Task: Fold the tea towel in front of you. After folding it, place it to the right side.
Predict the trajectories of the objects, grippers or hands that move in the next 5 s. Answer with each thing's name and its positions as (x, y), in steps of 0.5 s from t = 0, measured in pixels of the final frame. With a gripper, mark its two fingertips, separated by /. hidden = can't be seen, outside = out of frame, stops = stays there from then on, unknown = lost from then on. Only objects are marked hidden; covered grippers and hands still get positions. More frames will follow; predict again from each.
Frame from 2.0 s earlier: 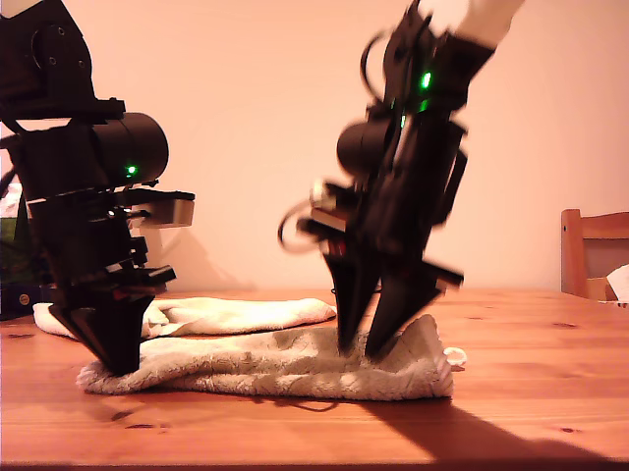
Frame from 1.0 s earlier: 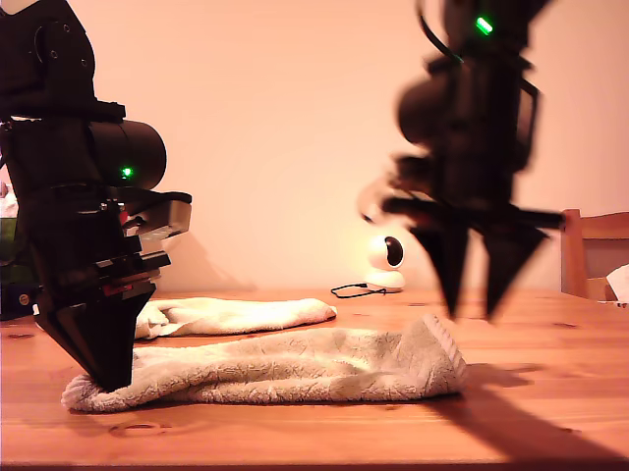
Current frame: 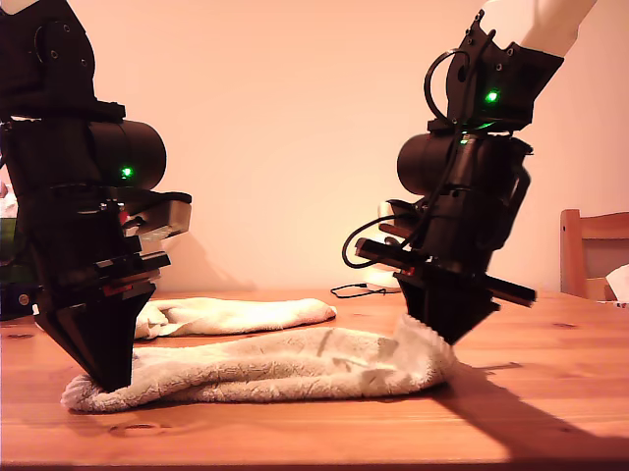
grey fluffy towel: (273, 367) (258, 356) (259, 362) (246, 370) (217, 385) (218, 389) (218, 389) (218, 389) (218, 389) (217, 388) (208, 387)
robot's left gripper: (123, 404)/(123, 404) (119, 407)/(120, 407) (117, 408)/(117, 408) (106, 416)/(106, 416) (70, 435)/(70, 435) (73, 436)/(74, 436) (76, 436)/(76, 436) (78, 436)/(78, 436) (78, 436)/(78, 436) (78, 436)/(78, 436) (86, 435)/(86, 435)
robot's right gripper: (421, 377)/(422, 378) (372, 324)/(373, 324) (373, 309)/(374, 309) (354, 332)/(355, 333) (361, 348)/(362, 349) (368, 359)/(398, 367) (379, 329)/(417, 335) (383, 333)/(420, 338) (385, 366)/(424, 371) (380, 371)/(404, 376) (365, 377)/(368, 378)

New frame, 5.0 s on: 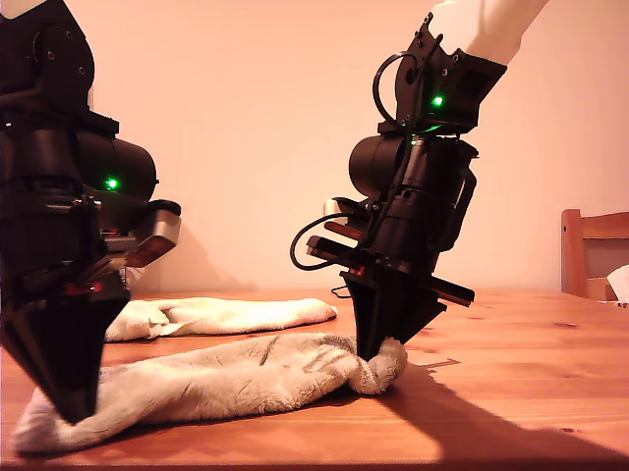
grey fluffy towel: (208, 387) (258, 378) (290, 365) (277, 361) (264, 359) (254, 358) (224, 361) (185, 361) (170, 373) (165, 383) (165, 383)
robot's left gripper: (86, 435)/(86, 435) (140, 430)/(140, 430) (195, 413)/(195, 413) (193, 412)/(194, 412) (194, 411)/(194, 411) (199, 404)/(199, 404) (144, 282)/(145, 282) (67, 309)/(67, 309) (45, 230)/(45, 230) (79, 226)/(79, 226) (105, 219)/(105, 219)
robot's right gripper: (365, 377)/(368, 378) (415, 327)/(418, 327) (419, 299)/(422, 299) (318, 291)/(321, 291) (252, 285)/(255, 287) (229, 276)/(232, 278) (209, 270)/(212, 272) (164, 257)/(168, 259) (123, 240)/(141, 251) (179, 258)/(183, 261) (164, 346)/(166, 346)

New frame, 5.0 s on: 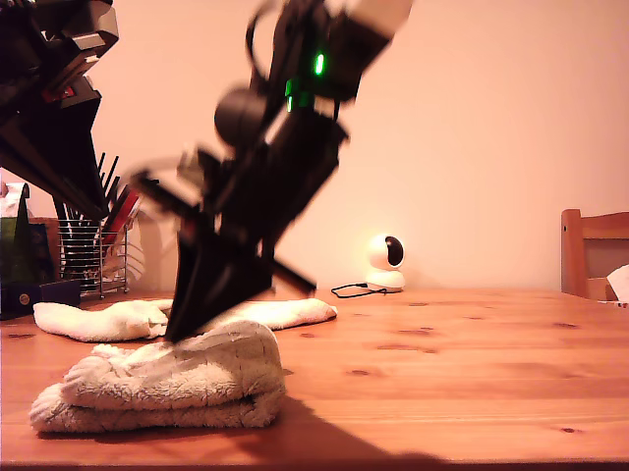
grey fluffy towel: (165, 383) (200, 387) (345, 372) (473, 358) (566, 349) (606, 346) (617, 353) stops
robot's left gripper: (105, 219)/(105, 219) (105, 219)/(105, 219) (105, 219)/(105, 219) (90, 220)/(90, 220) (91, 219)/(91, 219) (102, 212)/(103, 212) (119, 201)/(119, 201) (145, 177)/(145, 177) (169, 231)/(169, 231) (141, 267)/(158, 272) (136, 318)/(152, 323)
robot's right gripper: (164, 346)/(166, 346) (218, 393)/(219, 393) (372, 381)/(373, 381) (499, 374)/(500, 374) (607, 382)/(608, 382) outside outside (573, 173)/(573, 173) (432, 130)/(433, 130) (418, 163)/(418, 163) (414, 162)/(414, 162)

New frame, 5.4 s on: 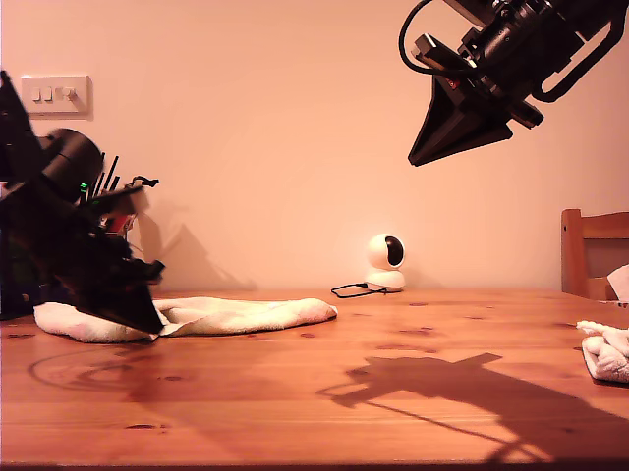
pale towel with pink stripe: (183, 318) (183, 318) (183, 318) (181, 319) (191, 325) (230, 348) (250, 361) (248, 363) stops
robot's left gripper: (164, 332)/(164, 332) (206, 315)/(206, 315) (116, 273)/(116, 273) (116, 336)/(117, 336) (163, 345)/(163, 345) (269, 369)/(270, 369) (336, 388)/(336, 388) (281, 278)/(281, 278) (167, 345)/(181, 343) (139, 349)/(155, 349) (162, 371)/(177, 365)
robot's right gripper: (413, 161)/(413, 162) (409, 162)/(410, 162) (410, 169)/(410, 169) (405, 169)/(406, 169) (402, 162)/(402, 162) (395, 154)/(396, 154) (387, 197)/(388, 197) (386, 214)/(387, 214) (387, 215)/(387, 215) (386, 215)/(387, 215) (369, 203)/(369, 203)

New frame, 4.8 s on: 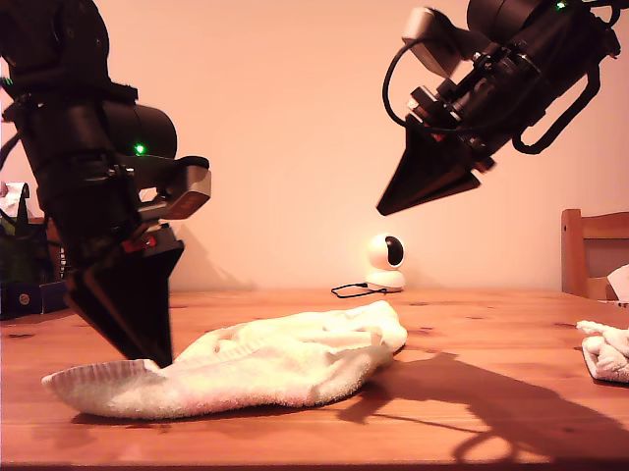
pale towel with pink stripe: (248, 364) (244, 367) (241, 369) (236, 354) (234, 318) (230, 303) (233, 298) (234, 294) (226, 297) (217, 295) (228, 293)
robot's left gripper: (152, 373)/(168, 369) (171, 367)/(174, 366) (152, 400)/(152, 400) (169, 317)/(169, 317) (176, 245)/(176, 246) (187, 210)/(187, 211) (183, 209)/(183, 210) (190, 189)/(190, 190) (167, 193)/(167, 194) (158, 193)/(157, 194) (159, 187)/(159, 187)
robot's right gripper: (380, 212)/(381, 212) (328, 216)/(328, 216) (252, 231)/(256, 225) (253, 255)/(256, 248) (237, 238)/(241, 229) (197, 222)/(203, 213) (191, 227)/(197, 218) (189, 250)/(195, 240) (199, 269)/(205, 259) (201, 267)/(205, 260) (261, 269)/(262, 268)

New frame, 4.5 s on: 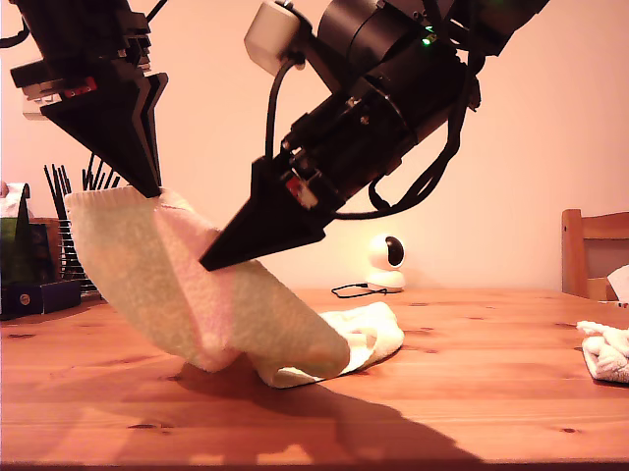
pale towel with pink stripe: (217, 295) (228, 293) (238, 290) (239, 290) (264, 268) (303, 223) (318, 165) (315, 167) (314, 184) (310, 178) (318, 189)
robot's left gripper: (158, 193)/(157, 194) (159, 187)/(159, 187) (171, 170)/(177, 167) (165, 236)/(176, 226) (173, 267)/(175, 267) (226, 94)/(226, 94) (224, 16)/(224, 16) (222, 5)/(223, 5) (202, 15)/(203, 15) (187, 24)/(187, 24) (226, 56)/(226, 56)
robot's right gripper: (201, 267)/(205, 260) (261, 269)/(262, 268) (251, 228)/(252, 227) (250, 226)/(251, 225) (286, 230)/(287, 229) (329, 110)/(330, 109) (339, 16)/(340, 15) (346, 1)/outside (347, 16)/(348, 15) (363, 41)/(364, 41) (354, 30)/(355, 30)

